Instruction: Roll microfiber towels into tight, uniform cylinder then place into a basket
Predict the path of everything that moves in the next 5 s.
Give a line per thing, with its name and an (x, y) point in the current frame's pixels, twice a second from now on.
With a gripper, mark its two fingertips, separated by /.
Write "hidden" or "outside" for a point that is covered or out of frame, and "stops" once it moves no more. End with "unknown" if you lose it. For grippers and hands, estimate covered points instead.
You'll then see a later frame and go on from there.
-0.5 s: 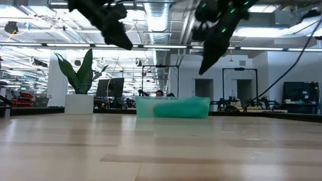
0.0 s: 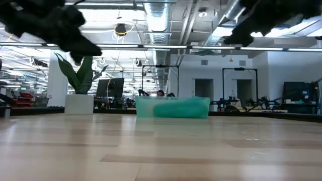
robot's left gripper: (104, 53)/(103, 50) (82, 32)/(82, 32) (84, 49)/(83, 49) stops
robot's right gripper: (229, 35)/(222, 44) (268, 8)/(253, 22) (264, 49)/(251, 57) (264, 63)/(250, 68) stops

